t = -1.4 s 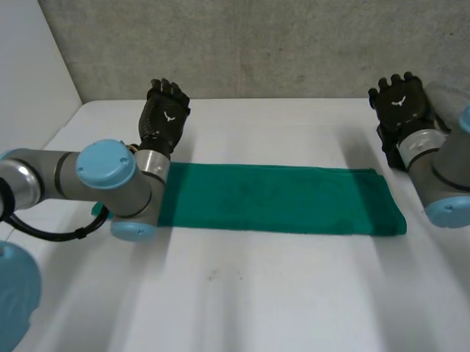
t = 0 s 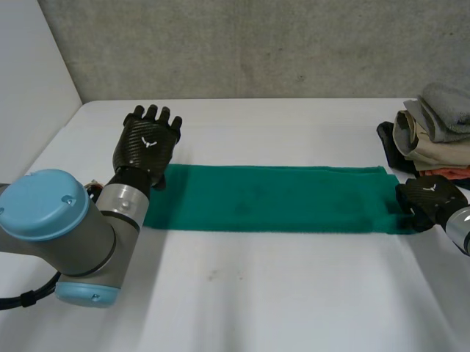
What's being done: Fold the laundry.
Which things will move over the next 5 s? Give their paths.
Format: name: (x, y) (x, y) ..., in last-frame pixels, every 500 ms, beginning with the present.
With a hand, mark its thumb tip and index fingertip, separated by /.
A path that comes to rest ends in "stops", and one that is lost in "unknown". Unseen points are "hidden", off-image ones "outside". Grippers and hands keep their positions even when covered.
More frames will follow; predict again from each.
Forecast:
green towel: (256, 199) (325, 212) (320, 212) (317, 213) (320, 212) (326, 212) (328, 212) (329, 213) (330, 211) (306, 209) (266, 208)
left robot hand: (160, 185)/(177, 120) (142, 175)/(157, 103) (138, 177)/(151, 102) (136, 181)/(148, 104) (142, 189)/(154, 114) (142, 191)/(154, 116) (142, 191)/(154, 115) (142, 191)/(154, 115) (145, 192)/(158, 116) (133, 183)/(142, 104) (111, 166)/(113, 84)
right robot hand: (408, 224)/(399, 194) outside outside (407, 192)/(390, 139) (433, 211)/(409, 170) (439, 219)/(408, 185) outside outside outside outside (185, 224)/(161, 202)

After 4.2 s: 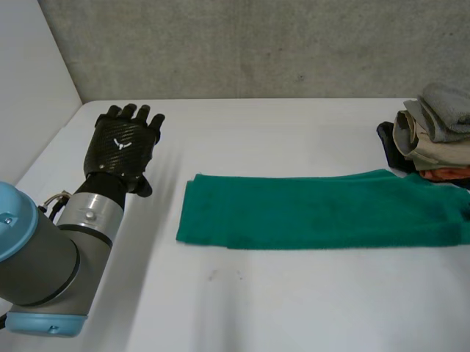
green towel: (330, 210) (290, 209) (258, 208) (258, 208) (258, 208) (261, 208) (245, 204) (238, 210) (235, 209) stops
left robot hand: (147, 193)/(160, 117) (124, 176)/(131, 96) (124, 168)/(127, 89) (213, 194)/(226, 136) (183, 216)/(195, 170) (181, 205)/(198, 144) (154, 187)/(163, 115) (193, 177)/(201, 106) (199, 230)/(215, 175) (209, 216)/(236, 153) (218, 203)/(257, 132)
right robot hand: outside outside (206, 225)/(182, 198) (308, 233)/(286, 182) (310, 242)/(296, 201) (329, 230)/(313, 199) (237, 202)/(219, 168) (267, 190)/(250, 123) (262, 222)/(246, 167) (258, 227)/(240, 173) (254, 233)/(234, 179)

